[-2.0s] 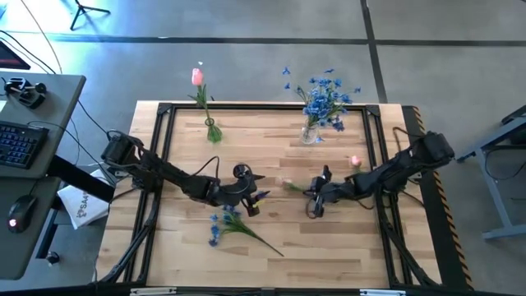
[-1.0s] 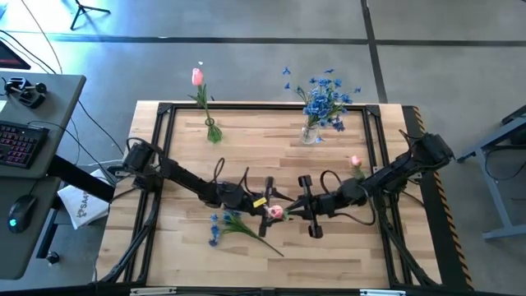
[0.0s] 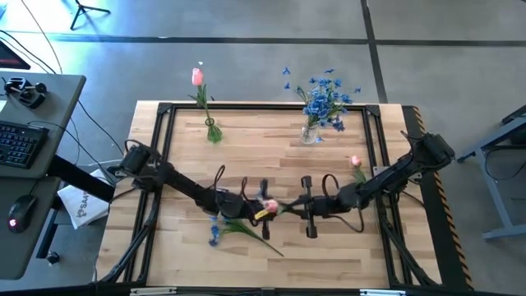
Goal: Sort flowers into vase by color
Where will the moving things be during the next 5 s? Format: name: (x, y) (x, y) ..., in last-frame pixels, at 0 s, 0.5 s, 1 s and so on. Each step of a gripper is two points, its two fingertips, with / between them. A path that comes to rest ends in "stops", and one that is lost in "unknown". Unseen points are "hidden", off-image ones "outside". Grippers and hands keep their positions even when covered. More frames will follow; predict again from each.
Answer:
pink tulip: (281, 210) (239, 155) (206, 105) (205, 101) (206, 102) (207, 104) (211, 110) stops
robot's left gripper: (293, 208)/(293, 208) (243, 154)/(243, 154) (211, 111)/(211, 111) (205, 100)/(205, 100) (206, 100)/(206, 100) (209, 103)/(209, 103) (213, 109)/(214, 110) (204, 111)/(210, 115) (216, 146)/(219, 151) (235, 180)/(237, 185) (234, 239)/(233, 243)
robot's right gripper: (281, 209)/(281, 209) (299, 207)/(300, 195) (292, 212)/(293, 200) (292, 212)/(293, 200) (292, 212)/(293, 200) (292, 212)/(293, 200) (292, 212)/(293, 200) (292, 212)/(293, 200) (297, 212)/(298, 201) (331, 202)/(336, 195) (304, 195)/(308, 186)

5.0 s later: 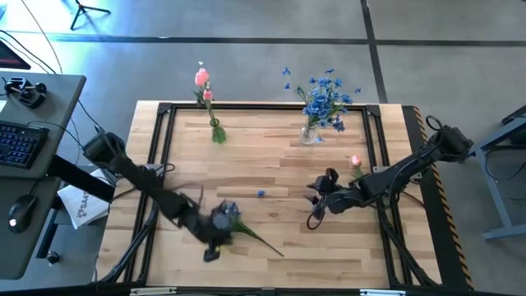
blue flower sprig: (241, 229) (247, 197) (248, 190) (248, 183) (266, 180) (283, 177) (292, 177) (293, 183) (306, 177) (317, 159) (322, 138)
robot's left gripper: (234, 239)/(233, 243) (239, 191)/(239, 191) (240, 187)/(242, 190) (240, 192)/(245, 200) (245, 195)/(245, 196) (273, 187)/(273, 187) (285, 188)/(285, 188) (285, 187)/(285, 187) (283, 185)/(283, 191) (275, 177)/(277, 186) (273, 164)/(277, 172)
robot's right gripper: (304, 195)/(308, 186) (302, 189)/(307, 180) (300, 191)/(304, 183) (296, 195)/(301, 186) (313, 211)/(313, 201) (303, 227)/(302, 216) (299, 206)/(299, 194) (281, 203)/(281, 185) (279, 189)/(279, 188) (325, 140)/(325, 139) (322, 114)/(322, 114)

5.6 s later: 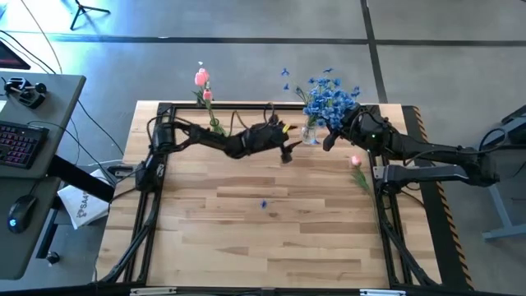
robot's left gripper: (297, 129)/(301, 142) (308, 119)/(315, 132) (305, 123)/(312, 136) (305, 117)/(312, 129) (311, 122)/(315, 133) (313, 129)/(317, 140) (311, 129)/(315, 141) (300, 128)/(305, 140) (278, 141)/(283, 154) (242, 169)/(249, 180) (231, 172)/(239, 182)
robot's right gripper: (320, 116)/(320, 116) (321, 115)/(321, 115) (321, 116)/(321, 116) (318, 118)/(318, 118) (317, 118)/(317, 118) (312, 122)/(315, 120) (320, 128)/(329, 118) (340, 120)/(350, 110) (345, 173)/(353, 164) (352, 184)/(359, 179) (360, 178)/(364, 175)

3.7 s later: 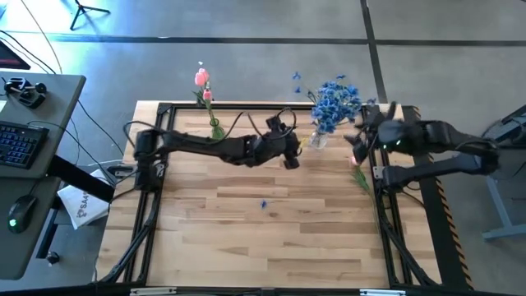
pink tulip: (363, 183) (363, 183) (363, 183) (363, 183) (347, 191) (331, 199) (315, 207) (306, 213) (299, 216) (295, 207) (279, 200)
robot's left gripper: (297, 127)/(302, 139) (262, 154)/(267, 166) (234, 172)/(241, 182) (231, 173)/(239, 183) (232, 174)/(239, 184) (232, 176)/(239, 186) (235, 180)/(242, 190) (254, 191)/(259, 202) (285, 207)/(284, 222) (294, 201)/(294, 214) (294, 210)/(294, 211)
robot's right gripper: (344, 136)/(353, 125) (350, 188)/(359, 180) (358, 182)/(362, 178) (360, 176)/(362, 173) (329, 187)/(330, 186) (335, 197)/(341, 190) (310, 201)/(311, 200) (289, 210)/(289, 210) (294, 217)/(294, 216) (291, 209)/(291, 209) (290, 211)/(290, 206)

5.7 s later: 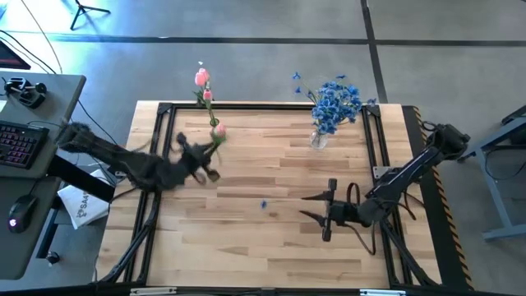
pink tulip: (215, 144) (201, 106) (205, 105) (206, 106) (206, 106) (208, 101) (214, 95) stops
robot's left gripper: (218, 143)/(218, 143) (206, 105)/(206, 105) (207, 102)/(207, 102) (206, 102)/(207, 102) (202, 102)/(208, 107) (202, 105)/(209, 111) (216, 107)/(216, 107) (222, 119)/(223, 120) (241, 191)/(241, 191) (260, 202)/(259, 207) (264, 199)/(263, 205)

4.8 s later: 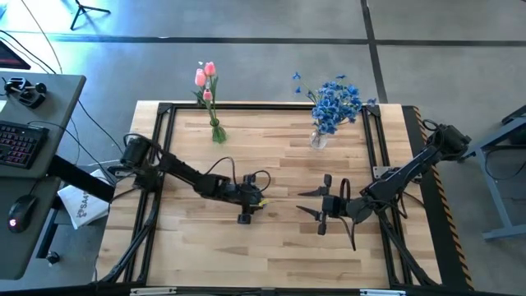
robot's left gripper: (264, 198)/(263, 207) (264, 211)/(263, 212) outside outside outside (266, 214)/(266, 216) (234, 175)/(234, 175) (212, 167)/(212, 167) (206, 164)/(206, 164) stops
robot's right gripper: (297, 205)/(299, 195) (297, 205)/(299, 195) (297, 205)/(299, 195) (295, 202)/(296, 192) (307, 224)/(307, 213) (323, 204)/(323, 199) (329, 183)/(327, 179) (335, 184)/(333, 180) (336, 177)/(335, 173) (333, 178)/(332, 174) (331, 176)/(330, 172)

